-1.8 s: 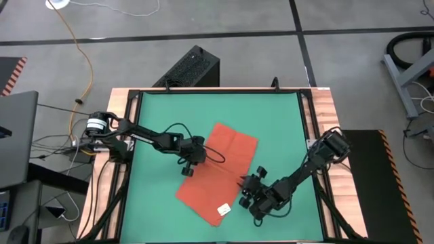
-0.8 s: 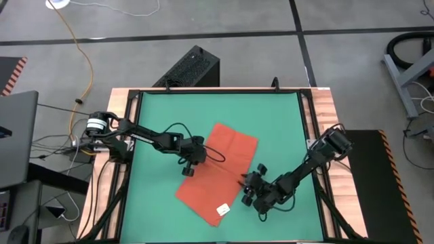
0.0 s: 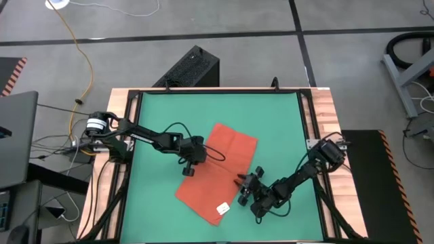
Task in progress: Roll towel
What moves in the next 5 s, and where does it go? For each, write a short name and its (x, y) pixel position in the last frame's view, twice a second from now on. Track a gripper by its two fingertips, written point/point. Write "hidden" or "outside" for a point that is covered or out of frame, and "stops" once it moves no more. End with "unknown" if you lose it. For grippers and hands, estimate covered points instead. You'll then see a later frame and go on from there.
orange towel: (216, 174) (219, 171) (225, 160) (230, 147) (230, 122) (232, 103) (233, 126) (234, 149) (234, 155) (235, 155) (238, 154)
robot's left gripper: (204, 162)/(204, 162) (204, 158)/(204, 158) (207, 152)/(207, 152) (213, 132)/(213, 132) (215, 101)/(215, 101) (215, 87)/(215, 87) (211, 133)/(211, 133) (210, 165)/(210, 165) (212, 166)/(212, 166) (212, 164)/(212, 164) (215, 163)/(215, 163)
robot's right gripper: (236, 182)/(240, 176) (239, 179)/(240, 178) (242, 164)/(242, 164) (245, 135)/(246, 134) (252, 109)/(252, 109) (250, 96)/(250, 96) (248, 143)/(248, 142) (250, 173)/(250, 171) (250, 179)/(250, 178) (252, 175)/(252, 174) (253, 172)/(253, 171)

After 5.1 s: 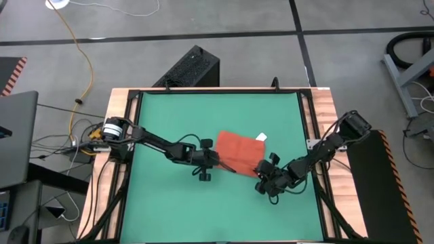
robot's left gripper: (215, 161)/(215, 161) (214, 157)/(214, 160) (214, 148)/(214, 155) (222, 158)/(222, 159) (220, 157)/(220, 157) (217, 158)/(217, 158) (217, 158)/(217, 158) (216, 158)/(216, 158) (216, 160)/(216, 160) (216, 160)/(216, 160) (215, 167)/(215, 167)
robot's right gripper: (253, 172)/(254, 171) (254, 171)/(255, 170) (254, 171)/(255, 170) (255, 172)/(255, 171) (255, 172)/(256, 170) (260, 168)/(262, 164) (254, 170)/(256, 166) (257, 176)/(258, 173) (257, 177)/(259, 173) (256, 173)/(258, 170) (255, 177)/(257, 174)

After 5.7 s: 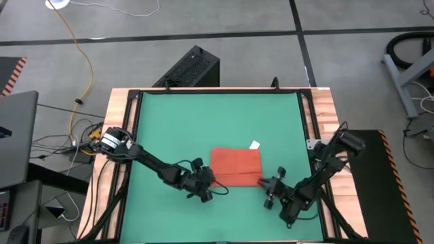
robot's left gripper: (212, 178)/(212, 178) (213, 176)/(213, 176) (213, 176)/(213, 176) (212, 177)/(212, 177) (211, 178)/(211, 178) (215, 175)/(215, 175) (213, 177)/(213, 177) (218, 181)/(218, 181) (214, 184)/(214, 184) (214, 186)/(214, 186) (220, 173)/(220, 173)
robot's right gripper: (257, 183)/(259, 180) (257, 191)/(258, 182) (254, 187)/(254, 176) (256, 182)/(258, 173) (256, 180)/(256, 179) (256, 181)/(256, 181) (256, 181)/(256, 181) (256, 182)/(256, 181) (260, 191)/(261, 190) stops

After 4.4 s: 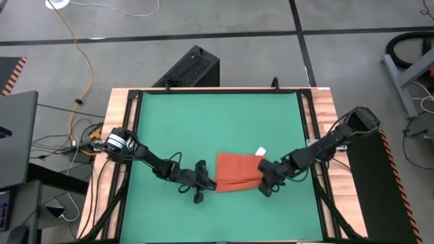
robot's left gripper: (214, 186)/(214, 186) (219, 173)/(219, 173) (225, 178)/(225, 178) (220, 178)/(220, 178) (219, 182)/(219, 182) (219, 182)/(219, 182) (219, 182)/(219, 182) (215, 174)/(215, 174) (220, 180)/(220, 180) (221, 177)/(221, 177) (226, 175)/(226, 175)
robot's right gripper: (261, 187)/(261, 186) (260, 188)/(260, 188) (261, 188)/(261, 187) (262, 188)/(262, 188) (262, 184)/(262, 184) (263, 178)/(264, 177) (260, 177)/(260, 177) stops

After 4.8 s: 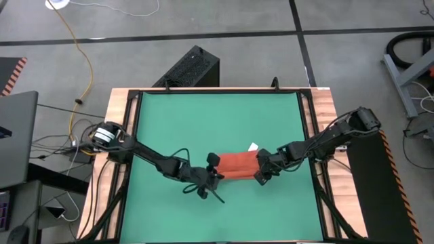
robot's left gripper: (225, 176)/(225, 176) (226, 179)/(226, 179) (226, 179)/(226, 179) (224, 172)/(224, 172) (220, 171)/(220, 171) (219, 172)/(219, 172) (216, 172)/(216, 172) stops
robot's right gripper: (259, 175)/(259, 174) (259, 175)/(259, 174) (259, 174)/(259, 174) (259, 174)/(259, 174) (259, 175)/(259, 174) (251, 177)/(252, 174) (248, 169)/(249, 164) (250, 175)/(250, 172) (252, 175)/(252, 174) (251, 178)/(251, 177) (247, 181)/(247, 180)

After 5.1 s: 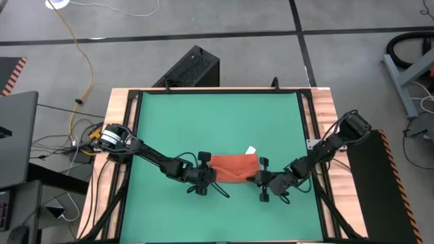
robot's left gripper: (215, 172)/(215, 172) (215, 173)/(215, 173) (214, 177)/(214, 177) (236, 176)/(236, 176) (226, 172)/(226, 172) (220, 177)/(220, 177) (218, 176)/(218, 176) (215, 173)/(215, 173) stops
robot's right gripper: (247, 180)/(247, 180) (245, 176)/(245, 175) (243, 176)/(243, 175) (243, 177)/(243, 176) (243, 177)/(243, 176) (243, 174)/(243, 173) (241, 171)/(241, 168) (247, 184)/(245, 176) (246, 181)/(244, 170) (247, 174)/(245, 163) (249, 167)/(249, 163)

